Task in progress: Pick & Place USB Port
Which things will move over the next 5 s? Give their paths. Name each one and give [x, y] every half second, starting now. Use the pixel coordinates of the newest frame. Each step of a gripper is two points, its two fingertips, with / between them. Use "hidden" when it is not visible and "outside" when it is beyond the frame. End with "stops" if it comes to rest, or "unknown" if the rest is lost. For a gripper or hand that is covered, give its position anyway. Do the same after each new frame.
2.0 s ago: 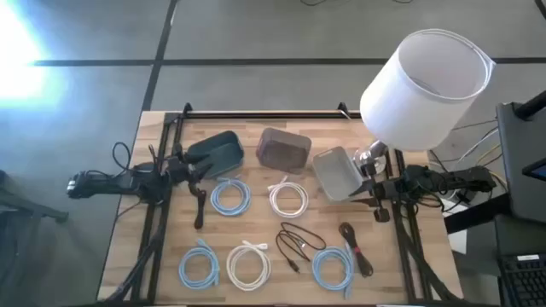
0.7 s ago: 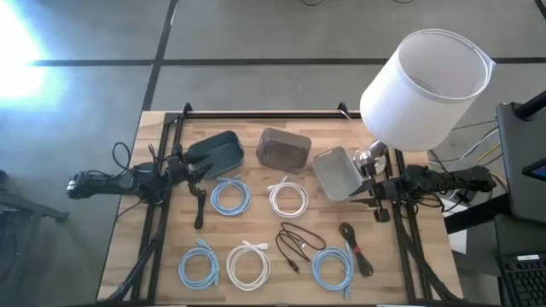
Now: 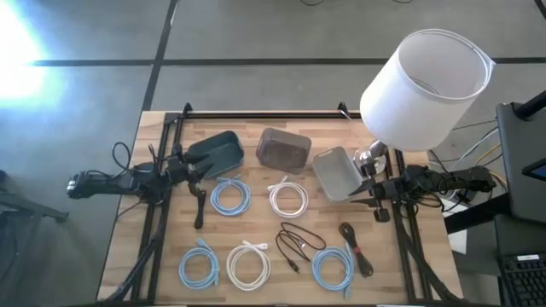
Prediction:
robot's left gripper: [210, 157]/[214, 165] [210, 157]/[214, 165] [210, 157]/[214, 165] [210, 157]/[214, 165] [210, 157]/[214, 165] [210, 157]/[214, 165] [209, 155]/[213, 163] [211, 158]/[213, 166] [231, 172]/[233, 180] [242, 203]/[244, 210] [239, 204]/[242, 211]
robot's right gripper: [350, 201]/[349, 197] [350, 201]/[349, 197] [350, 201]/[349, 197] [350, 201]/[349, 197] [350, 201]/[349, 197] [350, 201]/[349, 197] [352, 200]/[351, 195] [354, 173]/[354, 169] [352, 166]/[353, 161] [346, 168]/[347, 165] [349, 166]/[350, 161]

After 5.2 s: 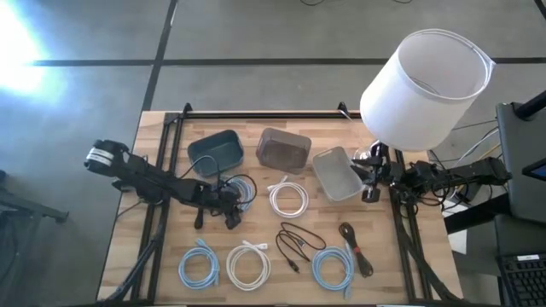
blue coiled cable: [235, 194] [238, 192] [247, 183] [220, 148] [208, 147] [209, 149] [211, 151] stops
blue coiled cable: [199, 267] [199, 267] [199, 267] [199, 267] [199, 267] [199, 267] [199, 267] [199, 267] [199, 267] [198, 266] [212, 267]
robot's left gripper: [240, 205]/[243, 212] [242, 210]/[242, 210] [249, 198]/[249, 198] [224, 163]/[225, 164] [219, 159]/[220, 160] [219, 157]/[223, 162] [232, 166]/[237, 174] [228, 209]/[229, 219] [211, 245]/[212, 255] [205, 248]/[205, 258] [212, 254]/[212, 255]
robot's right gripper: [350, 165]/[351, 161] [354, 161]/[355, 158] [355, 161]/[355, 157] [351, 163]/[352, 159] [351, 162]/[352, 159] [351, 162]/[352, 159] [347, 161]/[348, 157] [315, 175]/[316, 172] [290, 187]/[291, 180] [281, 192]/[281, 182] [295, 187]/[295, 176]

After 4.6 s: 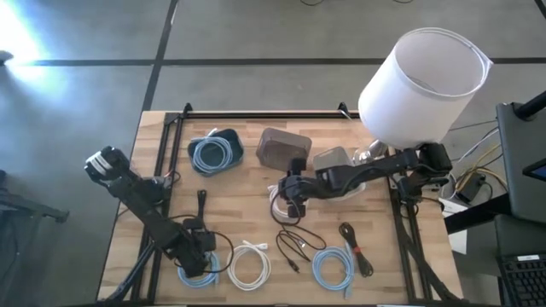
blue coiled cable: [198, 265] [216, 268] [225, 245] [228, 181] [222, 147] [220, 148] [217, 150] [213, 151] stops
blue coiled cable: [334, 269] [334, 269] [334, 269] [334, 269] [334, 269] [334, 269] [334, 269] [333, 269] [332, 270] [330, 275] [326, 259]
white coiled cable: [248, 266] [257, 262] [265, 261] stops
robot's left gripper: [205, 249]/[205, 258] [215, 254]/[215, 255] [221, 225]/[221, 227] [221, 161]/[222, 162] [206, 139]/[208, 140] [204, 144]/[207, 148] [208, 144]/[214, 150] [220, 137]/[226, 143] [230, 132]/[236, 138] [257, 155]/[262, 162] [283, 190]/[284, 197]
robot's right gripper: [281, 192]/[281, 182] [300, 186]/[301, 175] [314, 186]/[316, 176] [312, 187]/[315, 177] [313, 191]/[316, 181] [315, 206]/[317, 196] [334, 247]/[334, 238] [339, 256]/[339, 247] [337, 254]/[338, 249] [330, 262]/[330, 260] [333, 240]/[333, 238]

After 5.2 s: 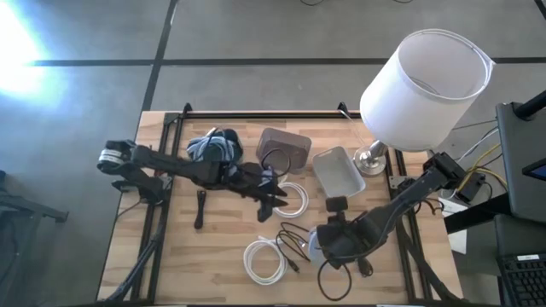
blue coiled cable: [323, 246] [311, 224] [311, 218] [311, 217] [306, 214] [302, 207] [299, 200] [290, 186] [251, 164] [223, 156] [218, 153]
robot's left gripper: [286, 195]/[287, 203] [298, 195]/[299, 202] [300, 200]/[301, 207] [301, 198]/[302, 204] [302, 197]/[303, 204] [301, 196]/[302, 202] [297, 198]/[297, 199] [290, 187]/[290, 187] [251, 158]/[251, 159] [218, 150]/[218, 150] [216, 145]/[216, 146]
robot's right gripper: [328, 228]/[327, 226] [310, 206]/[309, 204] [312, 203]/[312, 202] [312, 201]/[312, 199] [308, 200]/[307, 198] [301, 195]/[301, 193] [302, 197]/[301, 194] [312, 196]/[312, 189] [322, 194]/[323, 187] [317, 194]/[317, 188] [316, 196]/[317, 190]

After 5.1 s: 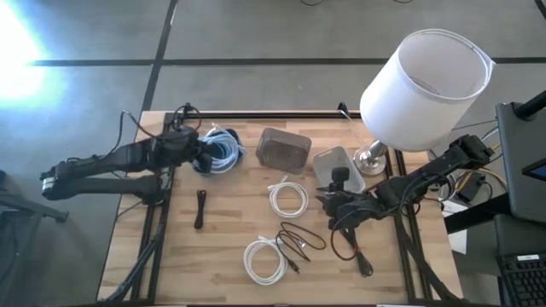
white coiled cable: [288, 199] [288, 199] [288, 199] [288, 199] [288, 199] [288, 198] [288, 196] [290, 195] [291, 195] [292, 193] [313, 171]
robot's left gripper: [214, 143]/[214, 143] [211, 150]/[211, 150] [207, 142]/[209, 143] [195, 137]/[200, 141] [198, 135]/[206, 141] [221, 140]/[228, 146] [228, 149]/[233, 155] stops
robot's right gripper: [316, 196]/[317, 190] [316, 196]/[317, 190] [316, 196]/[317, 190] [315, 198]/[316, 192] [300, 212]/[299, 205] [289, 229]/[288, 219] [285, 222]/[285, 212] [285, 215]/[285, 205] [287, 215]/[287, 210] [293, 210]/[293, 208] [311, 188]/[311, 187]

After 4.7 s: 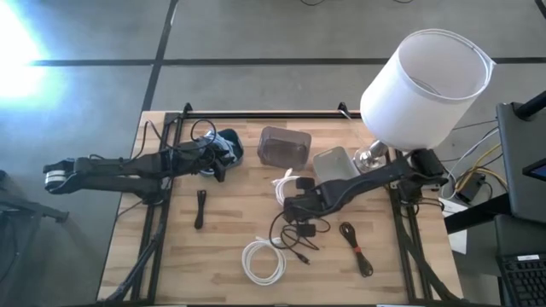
white coiled cable: [293, 192] [327, 158] [344, 165] [346, 169] [343, 171] stops
white coiled cable: [264, 261] [264, 261] [264, 261] [264, 261] [264, 261] [264, 261] [264, 261] [264, 259] [269, 250] [273, 241] [280, 229]
robot's left gripper: [229, 151]/[233, 156] [229, 151]/[233, 156] [229, 151]/[233, 156] [229, 151]/[233, 156] [236, 154]/[239, 160] [245, 185]/[244, 192] [259, 219]/[258, 229] [268, 238]/[267, 247] [263, 237]/[262, 246] [268, 231]/[268, 234] [276, 203]/[276, 206]
robot's right gripper: [295, 209]/[295, 208] [320, 177]/[320, 177] [334, 182]/[335, 181] [334, 186]/[337, 182] [324, 187]/[327, 181] [318, 191]/[321, 185] [319, 191]/[321, 185] [320, 191]/[323, 185] [321, 192]/[323, 185] [320, 190]/[322, 183] [304, 212]/[304, 204]

